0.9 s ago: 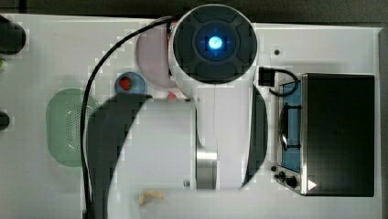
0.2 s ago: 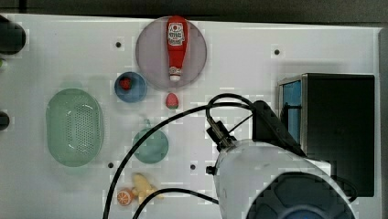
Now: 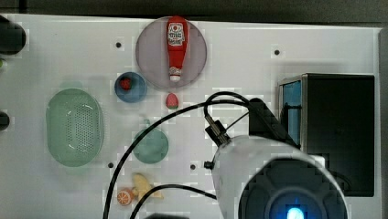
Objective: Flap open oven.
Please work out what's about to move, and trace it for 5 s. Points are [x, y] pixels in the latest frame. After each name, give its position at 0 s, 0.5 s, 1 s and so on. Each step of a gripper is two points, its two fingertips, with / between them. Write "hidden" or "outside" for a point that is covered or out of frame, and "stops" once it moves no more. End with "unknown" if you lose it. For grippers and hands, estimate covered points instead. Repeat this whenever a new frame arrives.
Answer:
blue oven door with black handle: [291, 126] [291, 126] [291, 126] [291, 126] [291, 126] [291, 126] [291, 126] hidden [265, 125] [259, 125] [257, 125]
gripper: [239, 165]/[223, 142] [238, 156]/[230, 145] [280, 144]/[269, 138] [313, 134]/[301, 131] [304, 135]/[294, 134] [302, 134]/[293, 133] [301, 134]/[291, 133] [283, 129]/[274, 129] [257, 125]/[249, 126] [240, 128]/[233, 129] [235, 130]/[228, 130]

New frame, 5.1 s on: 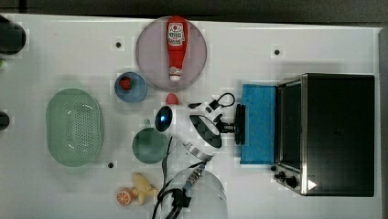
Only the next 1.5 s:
gripper: [235, 130]/[228, 130] [225, 113]/[217, 108] [210, 118]/[202, 109] [218, 141]/[209, 130]

